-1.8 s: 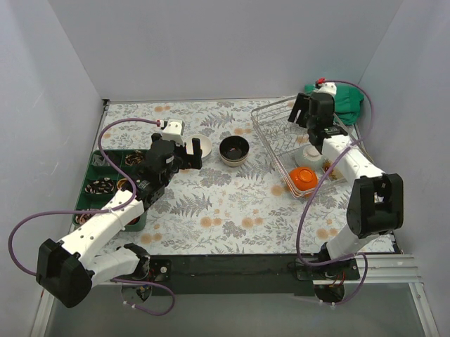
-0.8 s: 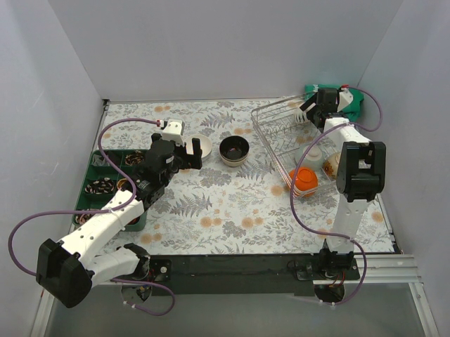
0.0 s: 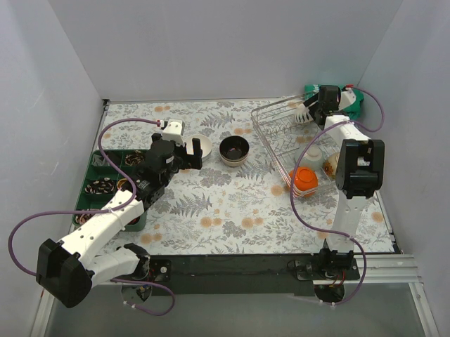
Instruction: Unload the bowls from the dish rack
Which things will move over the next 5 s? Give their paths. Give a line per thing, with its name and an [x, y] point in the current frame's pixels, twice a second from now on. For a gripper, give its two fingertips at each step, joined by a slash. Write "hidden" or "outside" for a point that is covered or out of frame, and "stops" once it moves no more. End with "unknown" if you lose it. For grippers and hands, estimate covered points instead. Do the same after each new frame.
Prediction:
white striped bowl: [305, 113] [305, 113] [305, 113] [306, 107] [300, 110] [290, 116] [262, 139] [242, 166] [235, 175] [231, 175] [229, 175]
robot's left gripper: [175, 147]/[201, 150] [176, 147]/[202, 151] [176, 147]/[202, 151] [176, 147]/[202, 151] [176, 147]/[202, 151] [176, 147]/[202, 151] [176, 147]/[202, 151] [178, 149]/[204, 152] [188, 155]/[212, 158] [199, 161]/[221, 163] [205, 173]/[220, 173]
robot's right gripper: [309, 104]/[319, 118] [309, 103]/[319, 116] [309, 104]/[318, 115] [308, 99]/[318, 109] [302, 104]/[314, 112] [291, 108]/[306, 110] [259, 139]/[274, 130] [242, 181]/[252, 166] [231, 189]/[235, 177] [228, 189]/[226, 181] [226, 188]/[223, 180]

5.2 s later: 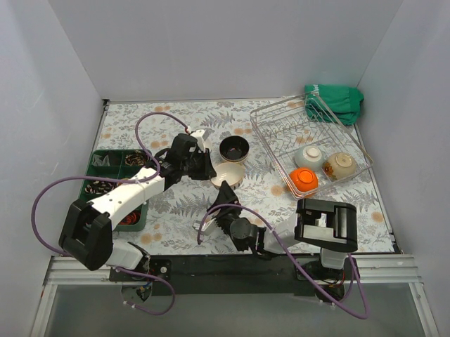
white striped bowl: [228, 176] [222, 174] [212, 171] [204, 178] [199, 183] [196, 184] stops
robot's left gripper: [213, 174]/[215, 174] [210, 173]/[212, 173] [197, 165]/[198, 165] [186, 173]/[188, 173] [180, 187]/[181, 186] [174, 186]/[185, 181] [165, 172]/[188, 162] [153, 171]/[178, 166] [153, 173]/[178, 169] stops
robot's right gripper: [226, 188]/[222, 181] [226, 191]/[222, 181] [227, 195]/[234, 179] [235, 200]/[253, 181] [248, 195]/[268, 182] [253, 194]/[274, 183] [261, 181]/[284, 173] [284, 151]/[309, 149] [288, 150]/[310, 147] [295, 155]/[316, 151] [297, 153]/[318, 147]

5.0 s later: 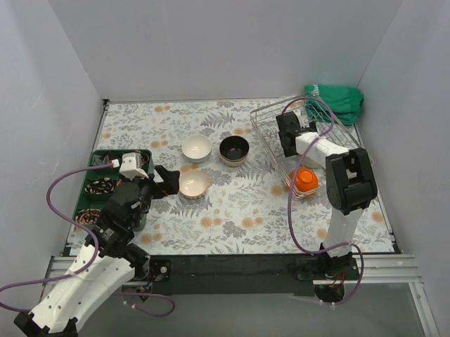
pale green bowl: [309, 157] hidden hidden hidden hidden hidden hidden hidden hidden hidden [299, 143]
robot's left gripper: [154, 174]/[178, 170] [155, 174]/[179, 171] [154, 174]/[179, 171] [154, 174]/[179, 171] [154, 174]/[178, 171] [154, 174]/[178, 171] [153, 174]/[178, 171] [154, 174]/[178, 171] [155, 174]/[180, 172] [161, 176]/[185, 175] [176, 177]/[198, 177]
robot's right gripper: [297, 153]/[318, 147] [299, 151]/[319, 147] [299, 151]/[320, 146] [297, 156]/[318, 147] [299, 158]/[318, 147] [302, 157]/[318, 146] [301, 157]/[316, 146] [298, 153]/[314, 145] [298, 149]/[316, 143] [301, 139]/[321, 139] [293, 136]/[313, 136]

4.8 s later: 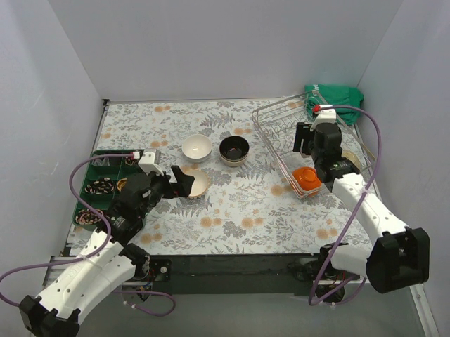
pale green bowl: [307, 142] [283, 146] [261, 166] [255, 169] [254, 171] [251, 174] [236, 173] [232, 178] stops
robot's left gripper: [170, 176]/[193, 176] [193, 173]/[212, 172] [227, 173]/[244, 172] [241, 174]/[252, 173] [249, 171]/[252, 171] [245, 173]/[246, 173] [222, 171]/[224, 171] [215, 175]/[217, 175] [217, 183]/[219, 183] [217, 182]/[223, 182] [203, 163]/[227, 163]
robot's right gripper: [298, 137]/[318, 137] [276, 149]/[293, 146] [263, 163]/[273, 161] [261, 164]/[269, 161] [260, 166]/[267, 164] [259, 171]/[265, 167] [262, 170]/[274, 165] [267, 170]/[283, 165] [268, 170]/[287, 164] [269, 169]/[288, 164] [278, 161]/[299, 160]

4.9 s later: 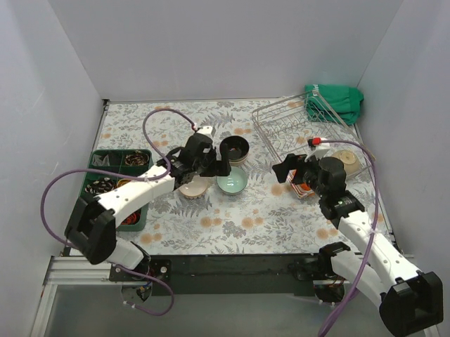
orange bowl with white inside: [307, 179] [307, 179] [306, 178] [306, 172] [307, 158] [309, 157] hidden hidden hidden hidden [312, 150]
robot's left gripper: [208, 168]/[229, 168] [176, 167]/[202, 168] [169, 171]/[195, 172] stops
robot's right gripper: [274, 165]/[295, 163] [286, 162]/[310, 164] [291, 166]/[313, 171] [293, 151]/[312, 159] [295, 139]/[315, 146] [297, 141]/[319, 142] [295, 155]/[316, 150] [298, 153]/[320, 147] [297, 156]/[318, 149] [293, 158]/[314, 150] [296, 158]/[317, 149]

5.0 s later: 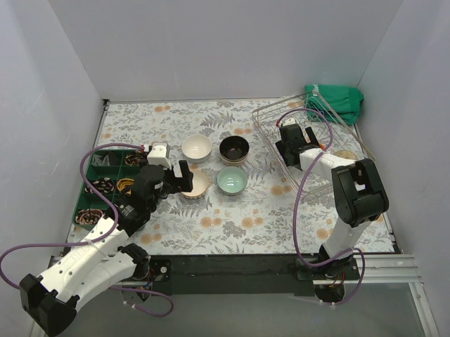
orange bowl with white inside: [312, 150] [315, 150] [316, 150] [313, 147] [295, 146] [266, 156] [241, 172] [233, 176] [225, 177] [213, 176] [200, 178]
robot's left gripper: [166, 172]/[192, 173] [166, 172]/[192, 173] [166, 173]/[192, 174] [166, 173]/[192, 174] [167, 173]/[193, 174] [177, 169]/[201, 170] [201, 175]/[220, 174] [215, 173]/[227, 170] [220, 176]/[222, 176] [200, 177]/[202, 177] [185, 180]/[187, 180]
robot's right gripper: [297, 157]/[317, 148] [299, 157]/[319, 148] [302, 157]/[317, 149] [298, 153]/[315, 147] [288, 145]/[307, 142] [257, 160]/[271, 156] [244, 170]/[250, 165] [240, 175]/[243, 170] [240, 175]/[245, 171] [247, 174]/[259, 168] [257, 173]/[274, 167]

